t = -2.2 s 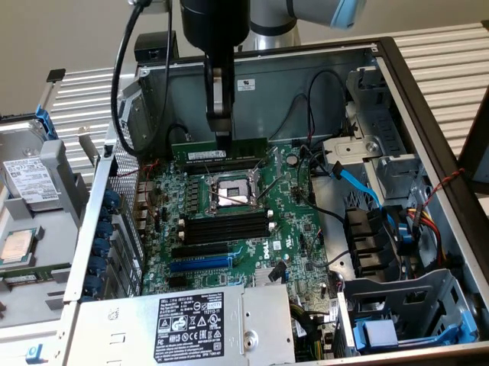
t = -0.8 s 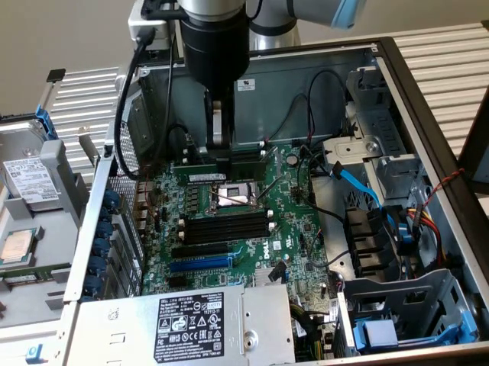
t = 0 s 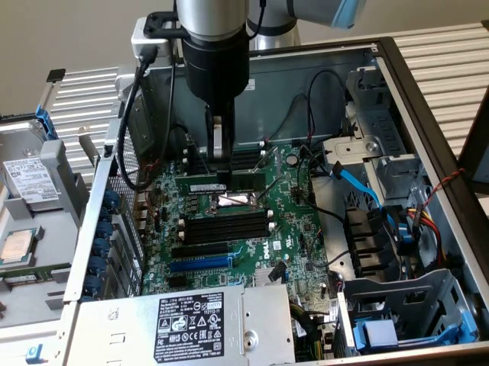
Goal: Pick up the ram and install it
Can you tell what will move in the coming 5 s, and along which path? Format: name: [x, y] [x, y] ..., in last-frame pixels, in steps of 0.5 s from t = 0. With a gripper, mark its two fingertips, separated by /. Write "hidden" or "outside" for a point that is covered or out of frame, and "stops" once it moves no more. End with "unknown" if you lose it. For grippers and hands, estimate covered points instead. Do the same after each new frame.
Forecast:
green RAM stick: [221, 184] [221, 190] [221, 196] [222, 202] [222, 204] [223, 207] [223, 209] [224, 210] [224, 211] stops
black two-finger gripper: [224, 182]/[224, 178] [224, 188]/[224, 185] [224, 195]/[224, 191] [225, 200]/[225, 196] [225, 203]/[225, 199] [226, 205]/[226, 201] [226, 207]/[226, 204] [227, 209]/[227, 205] [229, 210]/[229, 206] stops

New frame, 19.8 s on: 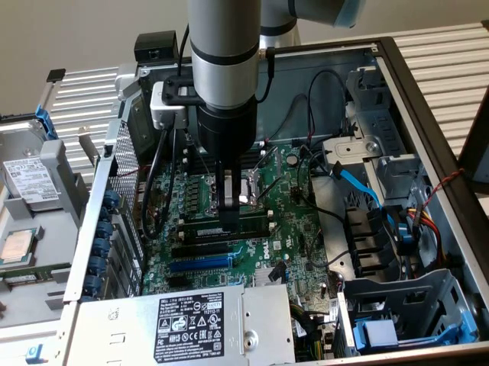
black two-finger gripper: [230, 231]/[228, 211] [230, 229]/[228, 209] [229, 227]/[228, 207] [229, 225]/[227, 207] [229, 224]/[227, 207] [229, 223]/[227, 206] [228, 222]/[227, 206] [228, 220]/[227, 207] [228, 219]/[227, 208] stops

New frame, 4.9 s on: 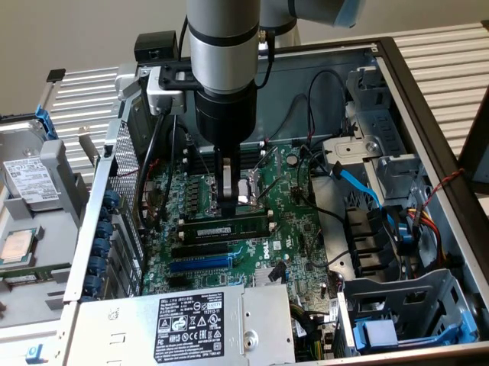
black two-finger gripper: [228, 216]/[228, 210] [228, 214]/[228, 211] [228, 214]/[228, 211] [228, 217]/[228, 214] [228, 221]/[228, 218] [229, 224]/[229, 221] [229, 225]/[229, 222] [229, 225]/[229, 222] [229, 218]/[229, 215] [228, 209]/[228, 206] [227, 201]/[227, 198]

